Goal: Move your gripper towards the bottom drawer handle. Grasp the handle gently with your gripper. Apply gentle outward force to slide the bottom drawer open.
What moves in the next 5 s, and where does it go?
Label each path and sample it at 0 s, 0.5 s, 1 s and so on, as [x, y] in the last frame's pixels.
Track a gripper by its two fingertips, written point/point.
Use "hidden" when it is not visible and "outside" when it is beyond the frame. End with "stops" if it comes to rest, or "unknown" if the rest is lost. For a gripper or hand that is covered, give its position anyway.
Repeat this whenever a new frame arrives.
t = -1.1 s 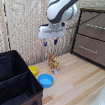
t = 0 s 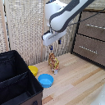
gripper: [59, 44]/[52, 48] [64, 43]/[57, 49] [69, 41]/[63, 48] [73, 43]/[68, 51] [78, 45]/[73, 53] [81, 45]/[77, 52] [83, 47]/[80, 55] [80, 48]/[78, 56] [84, 46]/[82, 53] [93, 46]/[89, 53] [96, 46]/[94, 52]

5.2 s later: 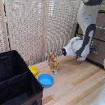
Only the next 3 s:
brown fabric drawer: [96, 48] [96, 48] [93, 49] [90, 51] [88, 52] [86, 53] [84, 54]
colorful snack box: [54, 63] [54, 63] [54, 63] [50, 63] [44, 68] stops
gripper: [95, 48]/[94, 51] [94, 50]/[94, 51] [89, 51]/[89, 52] [84, 53]/[83, 54] [80, 55]/[79, 56] [73, 58]/[73, 59] [72, 55]/[70, 59]

